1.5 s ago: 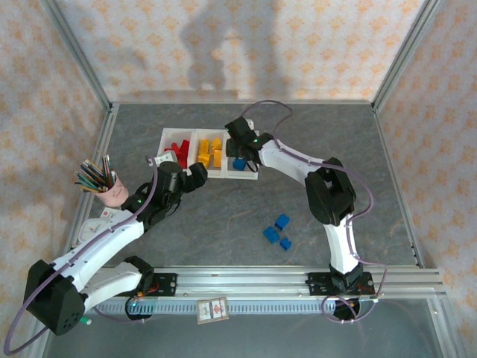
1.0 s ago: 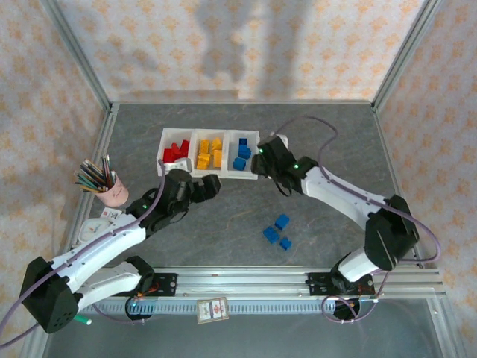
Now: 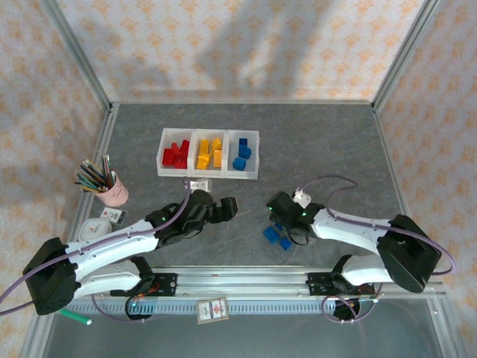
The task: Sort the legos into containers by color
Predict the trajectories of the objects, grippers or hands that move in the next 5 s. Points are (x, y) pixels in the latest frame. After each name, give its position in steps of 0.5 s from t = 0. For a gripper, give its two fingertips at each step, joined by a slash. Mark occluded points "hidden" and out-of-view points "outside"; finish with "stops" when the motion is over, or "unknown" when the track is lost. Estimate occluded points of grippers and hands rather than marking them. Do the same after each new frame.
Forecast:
blue square lego brick: (282, 222) hidden hidden hidden hidden (239, 156) stops
blue rectangular lego brick: (271, 235) (271, 235) (271, 235) (271, 235) (271, 235) (271, 235) (271, 235) (271, 235) (271, 235) (269, 236) (262, 223)
robot's left gripper: (210, 204)/(234, 201) (209, 199)/(233, 196) (196, 193)/(220, 187) (184, 188)/(208, 180) (182, 187)/(206, 178) (182, 186)/(206, 178) (187, 188)/(210, 180) (201, 206)/(224, 201) (200, 210)/(223, 203) (199, 211)/(221, 203) (194, 205)/(217, 198)
robot's right gripper: (277, 214)/(292, 222) (278, 214)/(286, 218) (265, 188)/(273, 190) (243, 158)/(251, 159) (234, 152)/(243, 153) (234, 150)/(244, 151) (248, 158)/(261, 159) (260, 213)/(277, 211) (260, 233)/(276, 229) (263, 232)/(270, 230) (253, 217)/(259, 215)

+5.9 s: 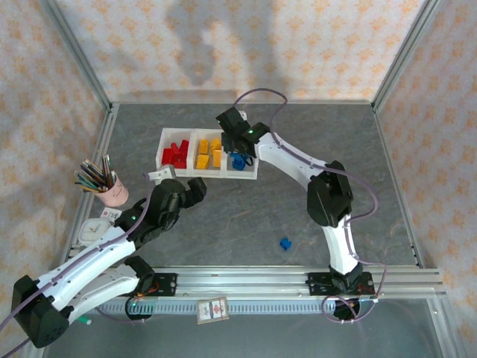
small blue lego brick: (285, 243) (285, 243) (285, 243) hidden hidden hidden hidden hidden hidden (248, 157) (248, 159)
robot's left gripper: (174, 189)/(198, 180) (175, 186)/(199, 177) (178, 186)/(202, 177) (195, 198)/(218, 192) (210, 210)/(231, 204) (208, 211)/(229, 204) (207, 211)/(229, 204) (203, 209)/(225, 202) (186, 186)/(210, 177) (186, 183)/(211, 175) (185, 181)/(210, 173)
robot's right gripper: (230, 143)/(236, 142) (234, 141)/(244, 141) (239, 142)/(253, 143) (268, 187)/(286, 188) (277, 226)/(295, 227) (272, 245)/(286, 244) (276, 241)/(285, 241) (268, 223)/(274, 223) (256, 164)/(262, 164) (249, 146)/(255, 146) (243, 143)/(253, 143)

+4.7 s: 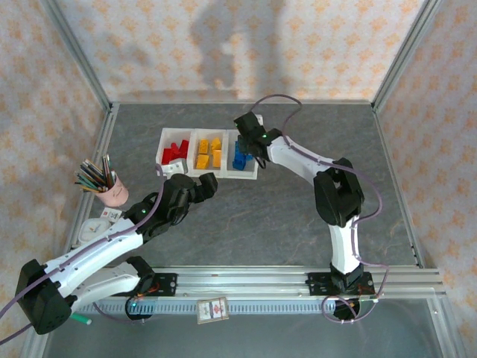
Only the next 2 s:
robot's left gripper: (185, 182)/(210, 175) (183, 177)/(208, 169) (135, 170)/(160, 155) (123, 188)/(148, 177) (133, 171)/(159, 165)
robot's right gripper: (244, 144)/(254, 144) (251, 141)/(262, 142) (320, 154)/(345, 167) (334, 168)/(358, 180) (325, 165)/(350, 172)

